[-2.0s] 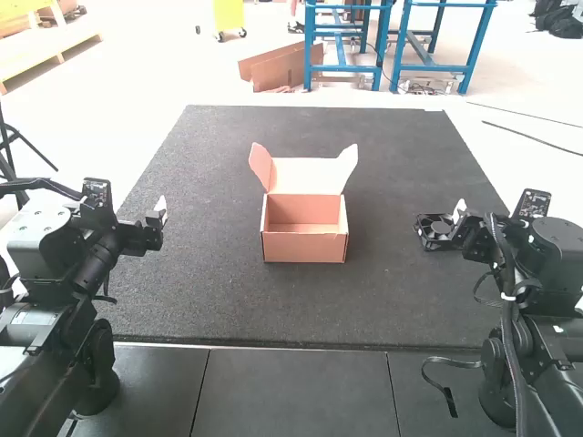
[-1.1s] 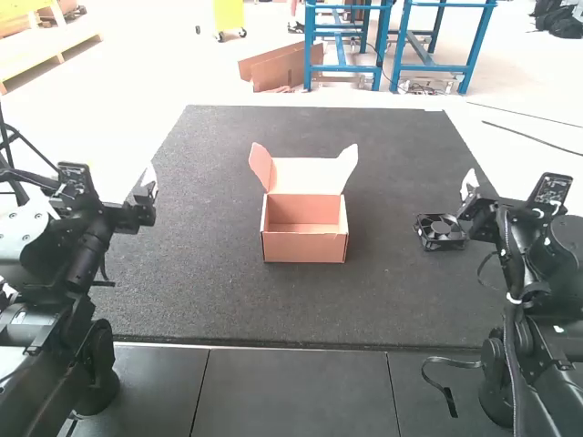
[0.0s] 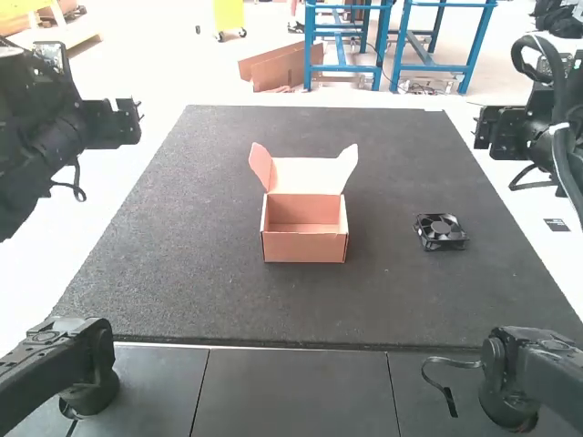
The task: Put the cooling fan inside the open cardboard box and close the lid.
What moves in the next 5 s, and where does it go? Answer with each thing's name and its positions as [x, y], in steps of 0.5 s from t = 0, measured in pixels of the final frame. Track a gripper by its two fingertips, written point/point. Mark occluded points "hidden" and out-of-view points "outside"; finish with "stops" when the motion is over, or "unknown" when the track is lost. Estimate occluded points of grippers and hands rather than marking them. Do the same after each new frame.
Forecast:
black cooling fan: [441, 231] [441, 231] [441, 231] [441, 231] [441, 231] [441, 231] [441, 231] [443, 233] [449, 202] [427, 160] [345, 174]
robot's left gripper: [84, 108]/[141, 105] [121, 127]/[170, 123] [130, 133]/[179, 134] [129, 148]/[178, 152] [127, 140]/[176, 146] [127, 135]/[177, 143] [127, 134]/[177, 143] [125, 127]/[175, 136] [125, 128]/[175, 138] [127, 139]/[177, 149] [128, 142]/[177, 152]
robot's right gripper: [481, 122]/[539, 121] [477, 154]/[531, 149] [464, 185]/[511, 175] [477, 202]/[520, 202] [467, 207]/[506, 206] [459, 224]/[495, 224] [457, 230]/[491, 230] [462, 233]/[463, 233] [472, 211]/[472, 211] [449, 158]/[449, 158] [365, 177]/[365, 177]

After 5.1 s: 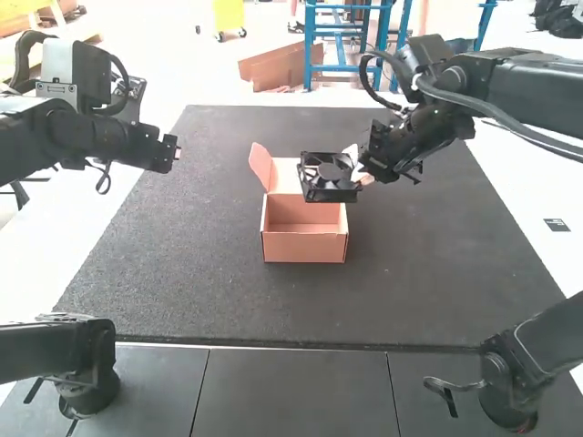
black cooling fan: [329, 177] [309, 192] [302, 213] [306, 231] [306, 231] [306, 231] [306, 231] [306, 231] [306, 231] [310, 228] [314, 225]
brown cardboard box with hinged lid: [304, 208] [304, 208] [306, 210] [308, 211] [307, 210] [307, 209] [307, 209] [308, 209] [311, 208] [314, 204] [317, 199]
robot's left gripper: [129, 142]/[178, 152] [126, 138]/[176, 147] [126, 139]/[176, 146] [129, 133]/[178, 140] [171, 143]/[214, 150] [186, 151]/[226, 155] [199, 151]/[236, 153] [219, 155]/[253, 154] [242, 153]/[275, 152] stops
robot's right gripper: [356, 180]/[356, 180] [330, 193]/[330, 193] [329, 215]/[329, 215] [296, 192]/[331, 203] [326, 115]/[361, 122] [357, 130]/[391, 134] [345, 127]/[376, 133] [343, 142]/[372, 150] [348, 151]/[367, 156] [354, 154]/[360, 155] [356, 153]/[358, 153]

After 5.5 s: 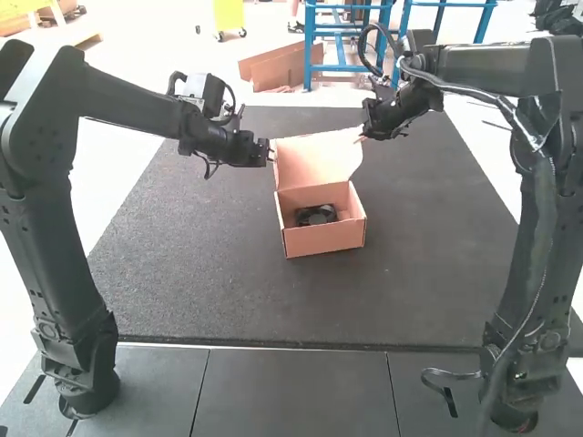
brown cardboard box with hinged lid: [320, 194] [320, 195] [321, 195] [322, 198] [323, 206] [325, 208] [326, 208] [325, 208] [321, 214] [321, 220] [321, 220]
robot's left gripper: [242, 161]/[275, 159] [241, 155]/[274, 153] [253, 169]/[286, 169] [253, 178]/[286, 178] [257, 190]/[289, 192] [239, 194]/[273, 199] [232, 150]/[269, 156] [265, 143]/[301, 150] [277, 169]/[312, 177] [280, 201]/[314, 212] [261, 124]/[299, 130]
robot's right gripper: [354, 138]/[354, 138] [350, 161]/[350, 161] [353, 165]/[353, 165] [357, 182]/[357, 182] [362, 206]/[362, 206] [337, 204]/[369, 198] [353, 120]/[390, 120] [380, 123]/[419, 124] [393, 121]/[432, 124] [394, 136]/[432, 141] [394, 138]/[432, 143]

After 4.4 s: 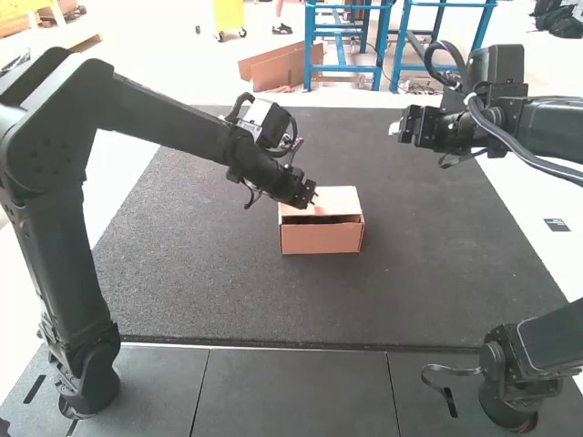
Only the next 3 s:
robot's left gripper: [281, 192]/[316, 202] [269, 167]/[305, 175] [234, 86]/[276, 91] [162, 117]/[212, 119] [148, 172]/[196, 175] [113, 195]/[164, 190] [102, 203]/[153, 199]
robot's right gripper: [394, 131]/[432, 136] [394, 138]/[432, 143] [402, 118]/[444, 110] [448, 120]/[504, 107] [452, 164]/[505, 159] [444, 197]/[494, 195] [447, 211]/[498, 209]

